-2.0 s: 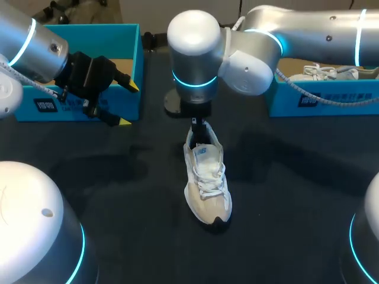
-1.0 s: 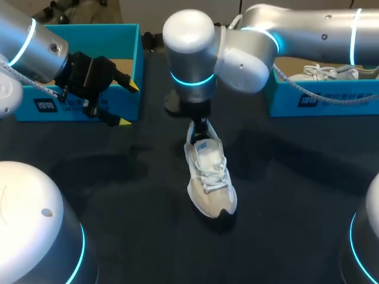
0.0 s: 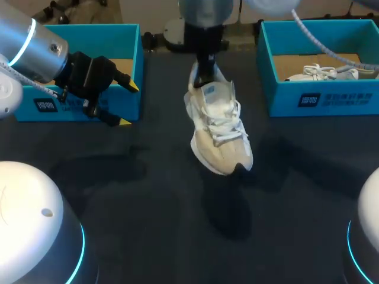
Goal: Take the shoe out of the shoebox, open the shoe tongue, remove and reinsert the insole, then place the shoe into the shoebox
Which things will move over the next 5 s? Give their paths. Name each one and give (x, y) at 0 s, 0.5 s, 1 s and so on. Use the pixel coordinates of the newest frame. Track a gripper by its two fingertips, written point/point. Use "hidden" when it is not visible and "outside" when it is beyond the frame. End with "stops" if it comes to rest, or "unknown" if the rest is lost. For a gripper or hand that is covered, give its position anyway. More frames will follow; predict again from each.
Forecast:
white and beige sneaker: (219, 121) (223, 105) (224, 103) (251, 88) (294, 64) (328, 44) (330, 41) (340, 36) (361, 30) (365, 22) (348, 20)
robot's right gripper: (207, 76)/(207, 72) (210, 60)/(210, 55) (210, 60)/(210, 56) (226, 47)/(226, 43) (273, 24)/(272, 20) (309, 8)/(308, 4) (311, 5)/(310, 2) (318, 2)/outside outside outside outside

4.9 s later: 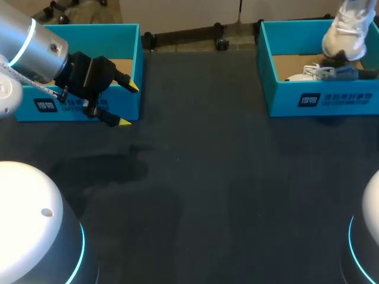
white and beige sneaker: (351, 20) (338, 17) (331, 11) (329, 11) (328, 16) (326, 25) (325, 35) (324, 40) (323, 42) (323, 45) (321, 51)
robot's right gripper: outside outside outside (376, 1)/outside (377, 6)/outside (372, 21)/(376, 21) (370, 30)/(375, 29) (369, 37)/(373, 36) (369, 39)/(374, 38) (365, 38)/(369, 38) (363, 46)/(368, 46)

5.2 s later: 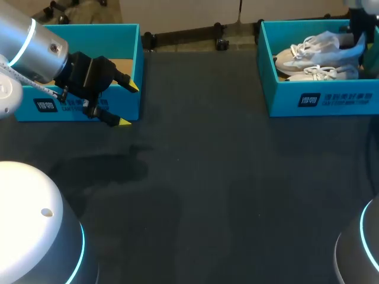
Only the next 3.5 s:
robot's left gripper: (135, 93)/(129, 123) (135, 93)/(129, 123) (135, 93)/(129, 123) (135, 93)/(129, 123) (135, 93)/(129, 123) (135, 93)/(129, 123) (132, 86)/(130, 115) (122, 74)/(133, 98)
robot's right gripper: (363, 50)/(367, 49) (362, 55)/(366, 55) (357, 56)/(369, 55) (349, 52)/(371, 50) (342, 45)/(370, 43) (343, 41)/(372, 39) (343, 41)/(374, 39) (343, 43)/(374, 42)

